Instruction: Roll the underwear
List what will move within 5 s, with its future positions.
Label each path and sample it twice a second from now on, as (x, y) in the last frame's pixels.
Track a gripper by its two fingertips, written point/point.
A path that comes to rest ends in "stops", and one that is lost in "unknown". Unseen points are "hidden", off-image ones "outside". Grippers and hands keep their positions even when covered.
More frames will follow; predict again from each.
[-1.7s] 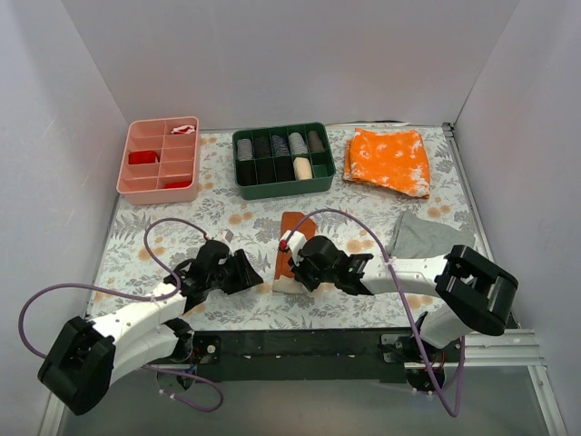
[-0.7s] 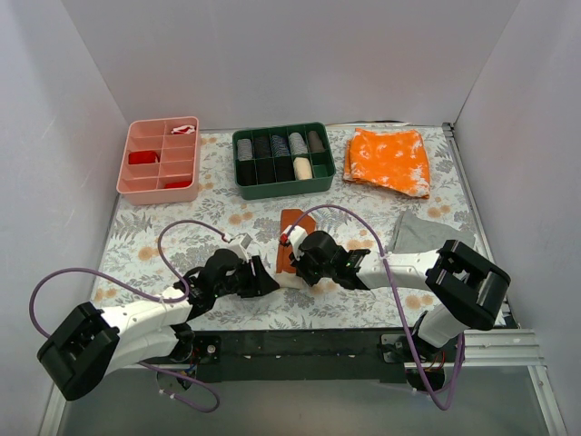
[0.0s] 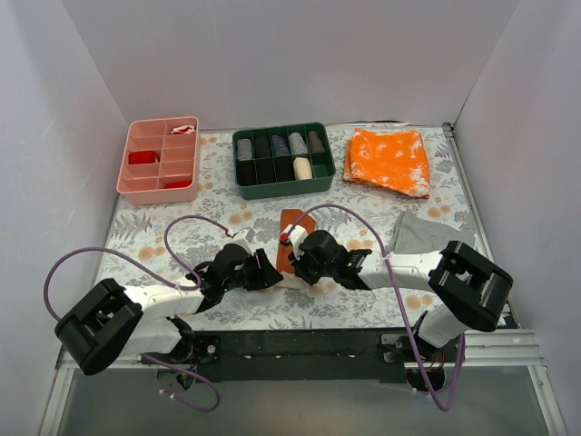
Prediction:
robot's left gripper: (271, 278)/(282, 276) (277, 273)/(286, 272) (278, 273)/(286, 271) (275, 274)/(283, 272) (251, 272)/(262, 268) (250, 272)/(262, 267) (249, 271)/(261, 266) (250, 271)/(262, 266) (251, 270)/(263, 265) (251, 270)/(263, 266) (254, 273)/(266, 269)
robot's right gripper: (295, 272)/(296, 271) (292, 272)/(300, 261) (294, 285)/(301, 272) (303, 306)/(309, 291) (306, 309)/(310, 293) (303, 302)/(306, 288) (298, 306)/(301, 291) (295, 305)/(296, 297) (294, 301)/(294, 301) (295, 288)/(295, 288) (297, 277)/(297, 277)

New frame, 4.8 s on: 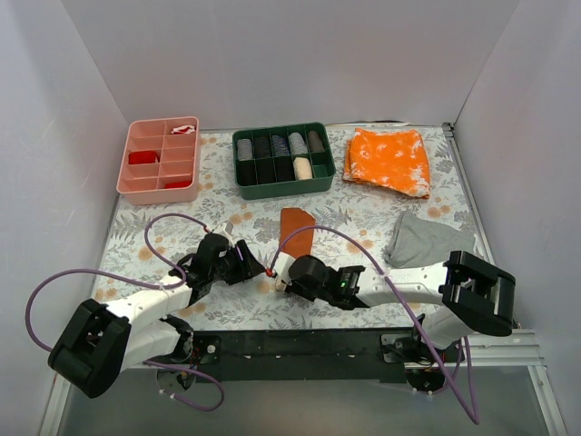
robot's left gripper: (252, 272)/(264, 268) (258, 280)/(268, 277) (266, 283)/(276, 282) (276, 274)/(286, 273) (283, 269)/(286, 268) (291, 267)/(292, 267) (292, 267)/(293, 267) (291, 267)/(293, 267) (291, 268)/(292, 268) (289, 270)/(291, 270) (281, 281)/(283, 281)
robot's right gripper: (298, 282)/(298, 282) (294, 271)/(294, 271) (297, 266)/(297, 266) (298, 264)/(298, 264) (300, 265)/(300, 265) (301, 257)/(309, 247) (307, 266)/(316, 255) (307, 266)/(315, 258) (305, 268)/(313, 261) (306, 270)/(306, 270) (303, 283)/(303, 283)

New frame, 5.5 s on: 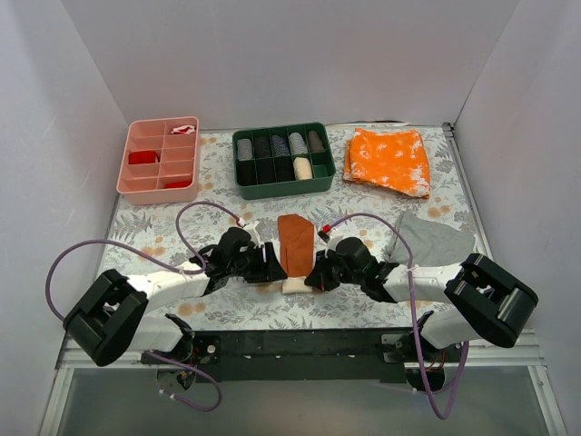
robot's left gripper: (274, 276)/(287, 276) (270, 285)/(285, 285) (281, 286)/(289, 283) (284, 286)/(286, 285) (284, 283)/(286, 283) (277, 287)/(279, 287) (275, 292)/(277, 292) stops
robot's right gripper: (306, 280)/(306, 280) (307, 279)/(307, 279) (307, 278)/(307, 278) (306, 278)/(306, 278) (304, 280)/(315, 276) (306, 283)/(318, 269) (298, 305)/(303, 287) (290, 302)/(294, 285) (288, 309)/(290, 294) (290, 303)/(293, 288) (291, 305)/(293, 291)

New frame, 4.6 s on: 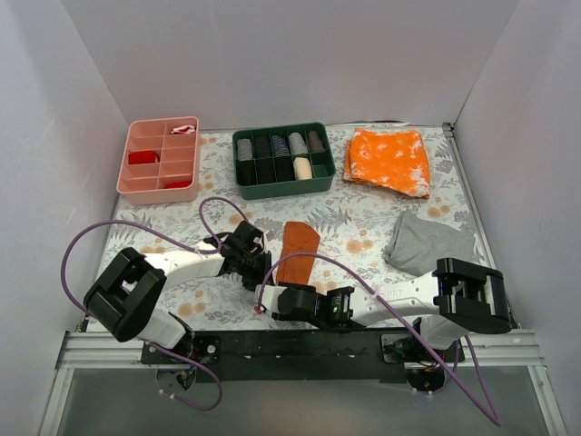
robot's left gripper: (274, 294)/(276, 294) (274, 294)/(276, 294) (269, 292)/(275, 291) (255, 269)/(274, 265) (255, 270)/(274, 266) (259, 276)/(278, 273) (264, 286)/(280, 283) (271, 278)/(285, 274) (267, 278)/(277, 276) (267, 279)/(276, 278) (273, 276)/(282, 275)
robot's right gripper: (290, 304)/(293, 290) (290, 303)/(292, 291) (290, 298)/(291, 298) (284, 298)/(284, 298) (289, 287)/(289, 287) (293, 286)/(293, 286) (293, 282)/(293, 282) (293, 281)/(293, 281) (293, 281)/(293, 281) (293, 281)/(293, 281) (294, 278)/(296, 278)

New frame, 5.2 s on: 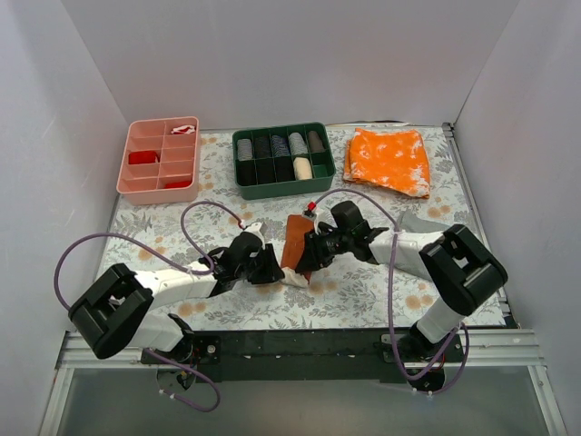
rust-orange underwear with cream waistband: (300, 250) (301, 248) (301, 249) (299, 256) (300, 254) (300, 254) (300, 254) (303, 251) (306, 254) stops
robot's left gripper: (275, 275)/(283, 275) (279, 273)/(287, 273) (279, 273)/(287, 273) (261, 276)/(273, 275) (255, 277)/(271, 275) (265, 274)/(282, 273) (276, 274)/(283, 273) (284, 273)/(285, 273) (285, 278)/(287, 278) stops
robot's right gripper: (295, 270)/(298, 267) (299, 277)/(303, 271) (302, 280)/(302, 280) (289, 285)/(289, 285) (293, 279)/(293, 279) (292, 278)/(292, 278) (293, 278)/(293, 278) (296, 270)/(302, 265) (297, 282)/(304, 271) (294, 293)/(300, 281) (297, 289)/(297, 289)

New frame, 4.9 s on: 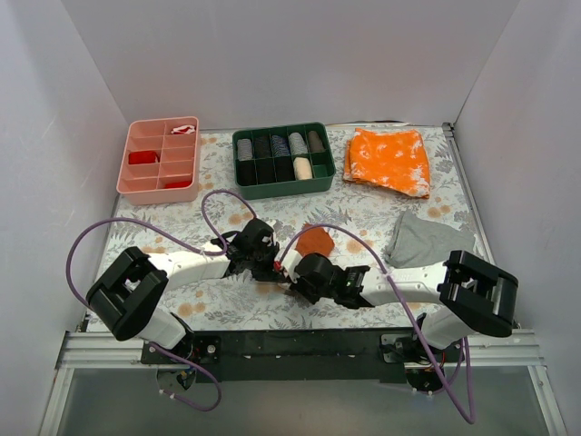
robot's left gripper: (283, 280)/(285, 280) (267, 264)/(284, 263) (266, 272)/(284, 272) (278, 274)/(295, 274) (287, 277)/(294, 275) (291, 277)/(292, 277) (290, 278)/(291, 277) (289, 278)/(290, 278) (289, 278)/(291, 278) (290, 277)/(292, 277) (278, 264)/(290, 263)
robot's right gripper: (297, 288)/(297, 288) (302, 288)/(302, 288) (306, 286)/(306, 286) (308, 288)/(308, 288) (309, 288)/(309, 288) (310, 284)/(312, 284) (315, 275)/(327, 267) (302, 292)/(311, 276) (305, 297)/(312, 282) (306, 289)/(308, 285) (297, 294)/(299, 291)

